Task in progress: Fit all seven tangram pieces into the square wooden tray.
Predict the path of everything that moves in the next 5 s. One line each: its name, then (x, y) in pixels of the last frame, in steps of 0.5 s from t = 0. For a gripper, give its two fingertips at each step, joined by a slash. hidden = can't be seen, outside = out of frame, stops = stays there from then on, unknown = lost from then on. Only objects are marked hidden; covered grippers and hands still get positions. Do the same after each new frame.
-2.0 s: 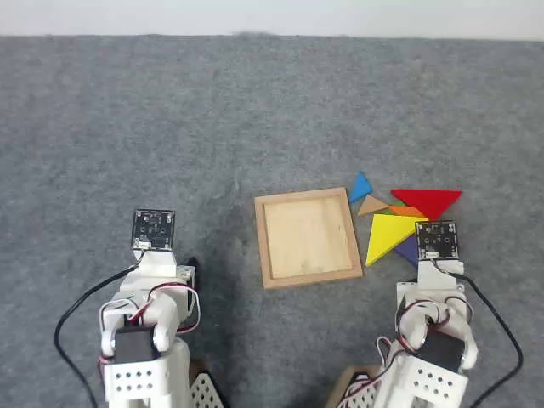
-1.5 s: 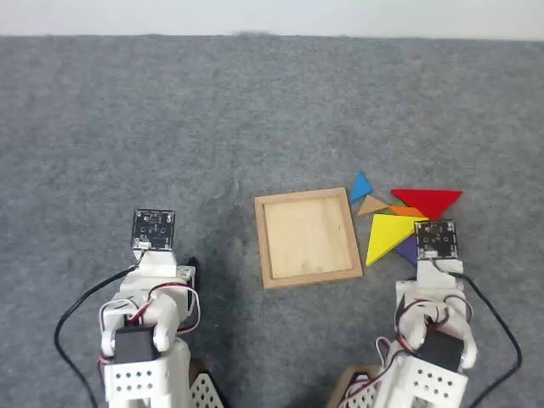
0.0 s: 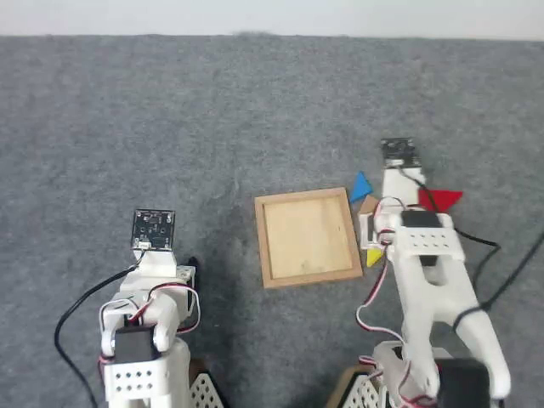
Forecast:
square wooden tray: (307, 237) (307, 237) (307, 237) (305, 238) (298, 241) (292, 242) stops
large yellow triangle: (389, 233) (387, 229) (386, 228) (382, 231) (369, 231) (365, 234) (367, 233) (369, 232) (371, 230) (374, 226) (383, 221)
large red triangle: (428, 201) (432, 197) (438, 192) (442, 188) stops
small tan triangle: (371, 206) hidden hidden hidden hidden hidden hidden hidden hidden hidden (361, 199)
orange parallelogram: hidden hidden hidden hidden hidden (424, 216) (425, 217) (429, 218) (433, 219) (436, 220) hidden
dark purple triangle: hidden hidden hidden (411, 252) (411, 252) hidden (411, 252) (412, 253) (413, 254) (417, 255) (423, 257)
right gripper: (385, 222)/(408, 219) (380, 218)/(411, 214) (374, 219)/(406, 213) (373, 221)/(403, 216) (375, 221)/(405, 214) (359, 224)/(389, 212) (350, 226)/(381, 215) (351, 225)/(385, 217) (352, 221)/(387, 216) (357, 218)/(393, 215) (373, 210)/(407, 211)

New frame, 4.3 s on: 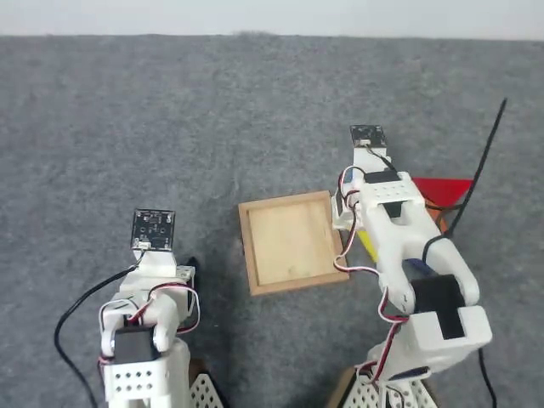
large yellow triangle: (372, 229) (378, 222) (389, 219) (392, 217) (394, 216) (372, 218) (299, 229) (279, 236) (276, 242) (272, 246) (267, 249)
orange parallelogram: (436, 220) hidden hidden hidden hidden (450, 234) stops
right gripper: (352, 219)/(388, 215) (366, 214)/(401, 214) (378, 206)/(413, 209) (376, 208)/(409, 213) (379, 210)/(407, 215) (360, 213)/(387, 212) (289, 230)/(314, 220) (271, 235)/(297, 223) (269, 236)/(297, 225) (283, 229)/(311, 218) (320, 207)/(348, 199)

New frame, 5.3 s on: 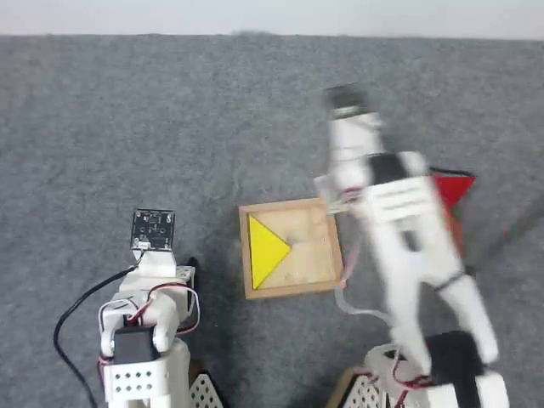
large red triangle: (442, 188) (442, 188) (442, 188) (445, 182) (450, 185) (455, 187) (464, 197) (479, 236) (469, 278) stops
right gripper: (342, 195)/(370, 187) (392, 196)/(410, 179) (442, 198)/(450, 171) (443, 196)/(451, 171) (449, 198)/(456, 173) (454, 200)/(460, 175) (462, 206)/(469, 181) (475, 227)/(493, 205) (475, 251)/(498, 231) (466, 282)/(481, 260) (464, 286)/(478, 264)

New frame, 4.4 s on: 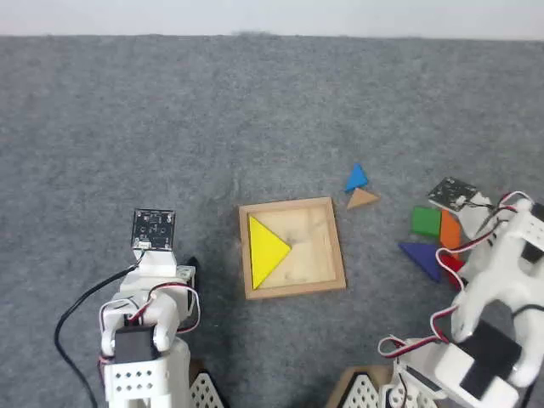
large red triangle: (469, 280) (468, 280) (467, 280) (482, 299) (497, 319) (500, 328) (500, 328) hidden hidden (507, 333) (511, 307)
right gripper: (467, 281)/(482, 259) (464, 285)/(479, 263) (462, 289)/(475, 267) (473, 301)/(489, 282) (484, 314)/(503, 297) (488, 335)/(506, 316) (489, 337)/(507, 317) (486, 336)/(503, 317) (484, 334)/(501, 316) (495, 320)/(511, 305) (498, 287)/(516, 274)

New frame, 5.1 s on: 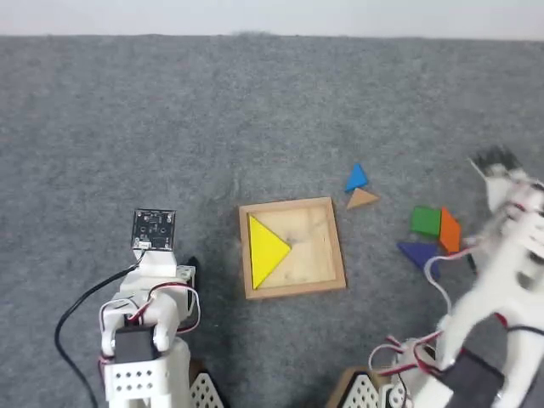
large red triangle: (507, 296) (353, 235) (305, 229) (304, 229) (303, 229) hidden hidden hidden hidden (320, 256) (313, 247)
right gripper: (493, 274)/(512, 261) (335, 214)/(353, 201) (285, 220)/(301, 206) (289, 214)/(307, 204) (292, 212)/(310, 203) (288, 220)/(301, 208) (284, 229)/(292, 213) (284, 237)/(288, 217) (296, 240)/(304, 220) (309, 243)/(321, 223) (316, 240)/(327, 222)

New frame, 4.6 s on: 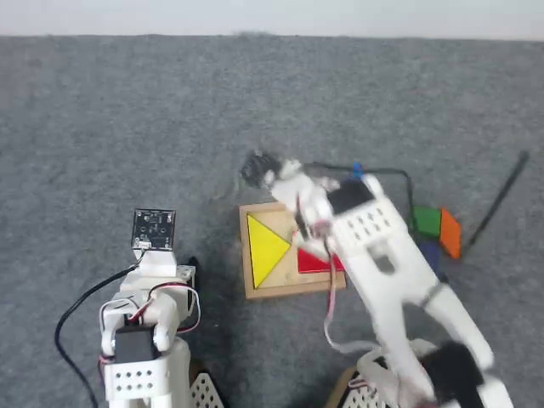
large red triangle: (320, 256) (312, 245) (304, 233) (295, 225) (284, 225) stops
right gripper: (311, 244)/(324, 224) (317, 238)/(328, 221) (323, 233)/(332, 219) (324, 229)/(332, 217) (307, 229)/(314, 220) (320, 217)/(327, 209) (391, 211)/(405, 205) (403, 209)/(422, 206) (410, 215)/(434, 216) (424, 232)/(454, 229) (431, 237)/(461, 230)

